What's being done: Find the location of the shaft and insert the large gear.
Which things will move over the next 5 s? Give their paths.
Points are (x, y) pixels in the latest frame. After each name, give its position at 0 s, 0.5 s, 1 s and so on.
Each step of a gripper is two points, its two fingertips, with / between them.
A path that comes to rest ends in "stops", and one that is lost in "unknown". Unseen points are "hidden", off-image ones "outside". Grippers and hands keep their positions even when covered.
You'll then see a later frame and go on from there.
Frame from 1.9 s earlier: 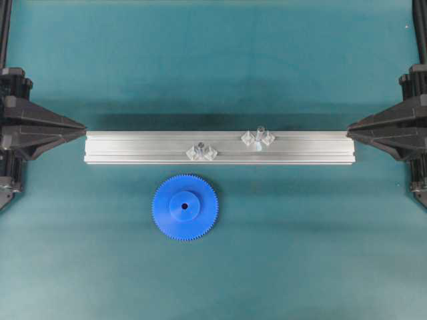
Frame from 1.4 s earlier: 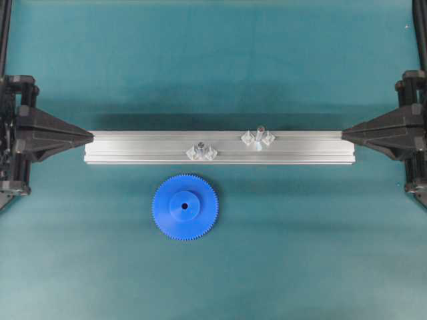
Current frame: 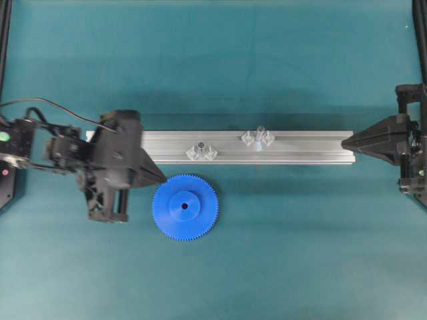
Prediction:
robot's left gripper: (161, 177)/(161, 179) (173, 188)/(172, 190) (181, 194)/(181, 195) (195, 203)/(194, 205) (191, 205)/(190, 207) (195, 206)/(194, 208) (196, 201)/(195, 213) (198, 185)/(193, 229) (198, 186)/(192, 229) (199, 188)/(194, 230) (195, 188)/(191, 230)

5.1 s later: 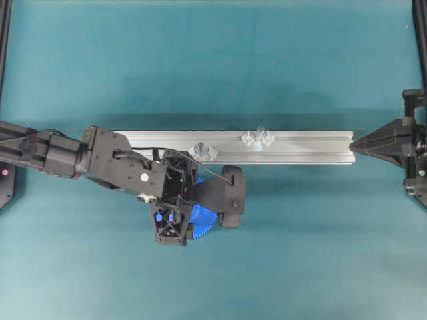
large blue gear: (185, 207) (185, 207) (186, 207) (188, 206) (190, 206) (197, 190) (202, 176) (219, 156) (235, 145) (250, 134) (261, 126)
robot's left gripper: (195, 188)/(190, 230) (195, 193)/(193, 226) (194, 194)/(192, 226) (195, 194)/(194, 226) (197, 191)/(195, 224) (204, 175)/(200, 210) (209, 157)/(206, 192) (227, 134)/(224, 170) (248, 118)/(244, 154) (263, 108)/(258, 143) (272, 105)/(268, 140)

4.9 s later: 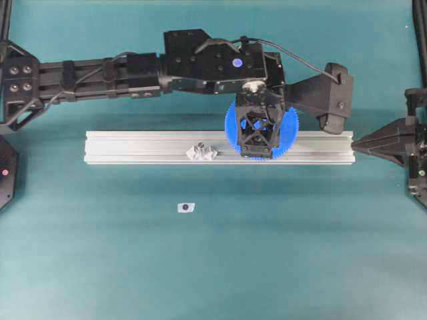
large blue gear: (262, 126) (261, 127) (261, 128) (262, 129) (262, 128) (262, 127) (262, 127) (262, 127) (261, 128) (261, 128) (259, 135)
robot's left gripper: (272, 106)/(268, 140) (273, 105)/(269, 140) (273, 108)/(269, 141) (273, 110)/(270, 143) (273, 105)/(270, 139) (272, 102)/(270, 135) (272, 102)/(269, 135) (271, 101)/(269, 134) (271, 101)/(269, 134) (272, 96)/(269, 139) (277, 91)/(274, 134)

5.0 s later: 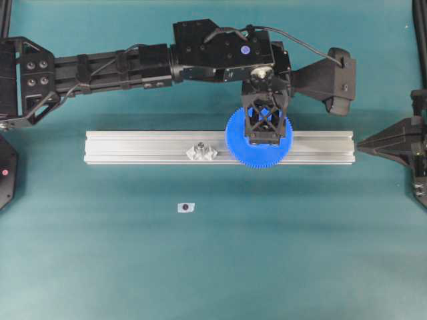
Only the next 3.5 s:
robot's left gripper: (277, 90)/(274, 133) (274, 92)/(271, 135) (275, 95)/(272, 140) (280, 92)/(278, 138) (280, 94)/(279, 141) (280, 96)/(279, 142) (280, 96)/(279, 142) (275, 97)/(275, 143)

